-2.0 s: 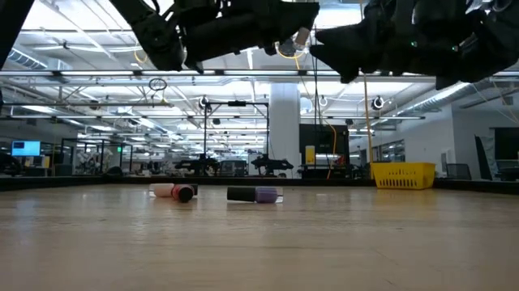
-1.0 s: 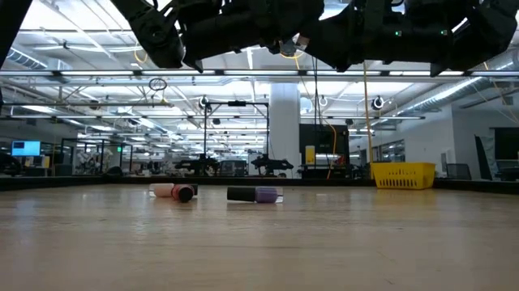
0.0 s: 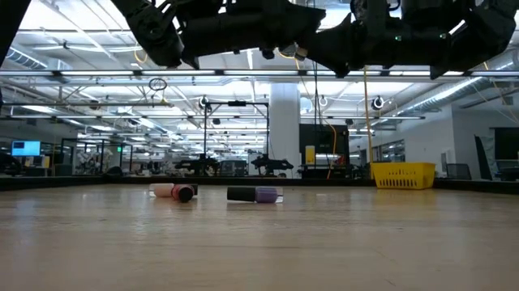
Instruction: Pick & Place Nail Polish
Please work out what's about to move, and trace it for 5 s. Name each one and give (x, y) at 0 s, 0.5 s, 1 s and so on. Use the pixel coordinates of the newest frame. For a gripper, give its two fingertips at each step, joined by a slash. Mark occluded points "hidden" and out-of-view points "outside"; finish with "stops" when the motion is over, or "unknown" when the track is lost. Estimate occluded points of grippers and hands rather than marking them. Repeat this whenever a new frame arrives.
beige nail polish bottle: (303, 44) (316, 116) (340, 149) (369, 132) (392, 142) (404, 150) hidden hidden hidden hidden hidden
robot's left gripper: (322, 18)/(326, 11) (295, 54)/(309, 51) (264, 114)/(278, 118) (251, 156)/(264, 155) (250, 156)/(264, 155) (251, 156)/(264, 155) (250, 156)/(263, 156) (257, 164)/(263, 167) (247, 166)/(241, 165) (246, 170)/(241, 172) (241, 198)/(234, 203)
robot's right gripper: (297, 42)/(296, 47) (308, 117)/(308, 121) (334, 154)/(338, 156) (362, 139)/(367, 140) (389, 149)/(395, 149) (400, 155)/(410, 154) (389, 152)/(398, 152) (337, 96)/(336, 105) (336, 96)/(334, 103) (336, 95)/(334, 103) (336, 90)/(333, 99)

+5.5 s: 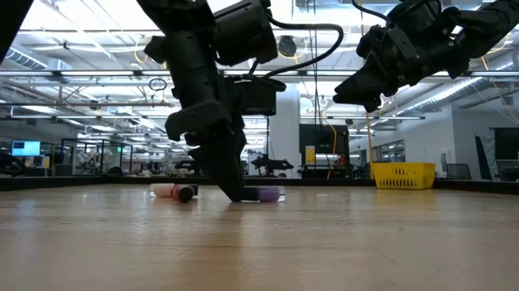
purple nail polish bottle: (257, 194) (262, 151) (270, 118) (277, 107) (276, 105) (279, 101) (286, 94) (286, 94) (287, 94) (306, 104) (329, 116)
robot's left gripper: (239, 200)/(237, 201) (247, 179)/(246, 180) (263, 115)/(263, 118) (266, 106)/(266, 109) (266, 105)/(266, 109) (272, 99)/(272, 102) (278, 93)/(278, 96) (277, 93)/(278, 97) (278, 93)/(279, 97) (293, 80)/(299, 84) (273, 52)/(284, 44)
robot's right gripper: (336, 91)/(333, 99) (337, 93)/(335, 101) (331, 91)/(329, 100) (300, 107)/(300, 113) (292, 113)/(295, 123) (288, 90)/(291, 110) (288, 84)/(290, 103) (288, 89)/(289, 100) (289, 91)/(289, 96) (289, 94)/(289, 98) (297, 114)/(298, 117)

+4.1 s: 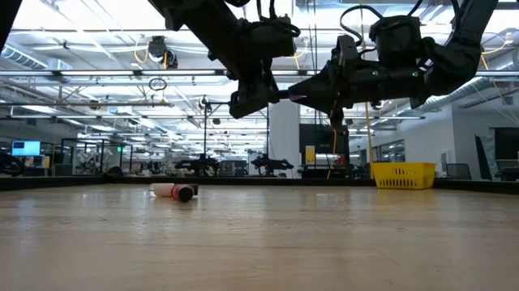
purple nail polish bottle: (287, 95) (311, 107) (334, 119) (358, 131) (399, 141) (408, 153) (405, 154) hidden hidden hidden hidden
robot's left gripper: (279, 92)/(279, 97) (293, 69)/(302, 69) (271, 62)/(281, 54) (249, 100)/(259, 91) (235, 118)/(247, 110) (235, 118)/(247, 111) (235, 118)/(247, 111) (232, 128)/(241, 123) (216, 146)/(209, 142) (178, 173)/(169, 176) (176, 196)/(165, 200)
robot's right gripper: (289, 91)/(289, 96) (289, 95)/(289, 99) (302, 117)/(303, 120) (354, 130)/(357, 131) (402, 141)/(406, 139) (406, 153)/(414, 150) (402, 154)/(416, 150) (398, 152)/(416, 147) (388, 150)/(405, 147) (380, 148)/(394, 147) (380, 147)/(394, 147)

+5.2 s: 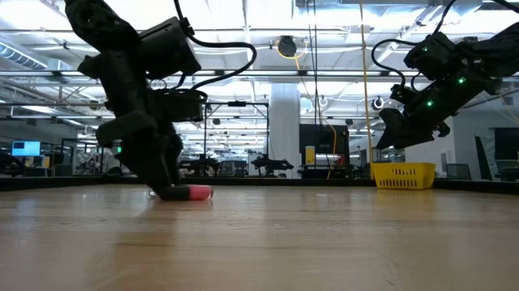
peach nail polish bottle: (174, 190) (175, 191) (198, 168) (230, 142) (259, 125) (282, 111) stops
robot's left gripper: (174, 196)/(164, 199) (171, 197)/(168, 198) (188, 184)/(186, 186) (249, 116)/(249, 120) (269, 91)/(270, 96) (289, 111)/(290, 117) stops
robot's right gripper: (380, 147)/(394, 147) (380, 147)/(394, 148) (369, 142)/(381, 146) (339, 98)/(341, 115) (313, 89)/(313, 111) (289, 93)/(289, 115) (288, 100)/(289, 114) (288, 105)/(289, 111) (286, 97)/(287, 110) (287, 104)/(288, 112) (288, 108)/(288, 111)

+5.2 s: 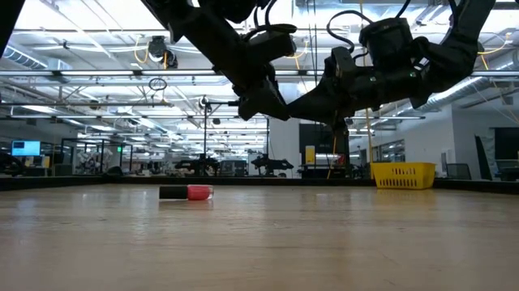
peach nail polish bottle: (285, 111) (325, 115) (365, 120) (407, 120) (421, 137) (423, 139) hidden hidden hidden hidden hidden
robot's left gripper: (289, 108)/(291, 115) (297, 67)/(311, 74) (250, 86)/(260, 83) (232, 106)/(244, 101) (232, 108)/(243, 103) (232, 108)/(243, 103) (232, 108)/(243, 102) (233, 119)/(237, 107) (176, 154)/(176, 150) (166, 196)/(162, 201) (173, 194)/(162, 201)
robot's right gripper: (288, 108)/(288, 111) (294, 126)/(295, 128) (341, 123)/(343, 123) (408, 119)/(410, 116) (420, 135)/(423, 133) (422, 139)/(426, 136) (408, 140)/(421, 134) (365, 128)/(373, 131) (362, 124)/(369, 127) stops

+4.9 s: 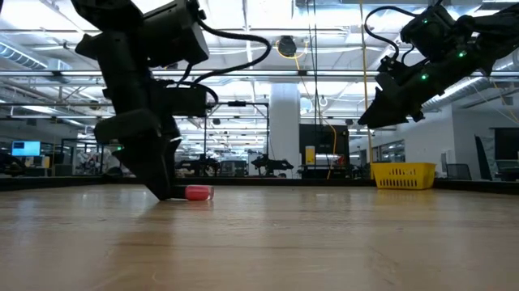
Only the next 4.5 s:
red nail polish bottle: (187, 192) (187, 192) (200, 191) (219, 191) (264, 193) (265, 193) (267, 193) (268, 193) (268, 192) (263, 152)
robot's left gripper: (172, 194)/(164, 201) (178, 196)/(164, 200) (188, 193)/(186, 194) (202, 186)/(202, 186) (232, 168)/(232, 168) (261, 145)/(261, 142) (274, 189)/(266, 199) (270, 194)/(269, 198) (266, 196)/(264, 198) (261, 177)/(261, 182)
robot's right gripper: (361, 123)/(368, 127) (361, 123)/(368, 127) (361, 123)/(368, 127) (361, 123)/(368, 127) (359, 122)/(365, 127) (336, 103)/(336, 112) (334, 104)/(334, 114) (335, 105)/(335, 115) (335, 106)/(335, 116) (333, 102)/(334, 112)

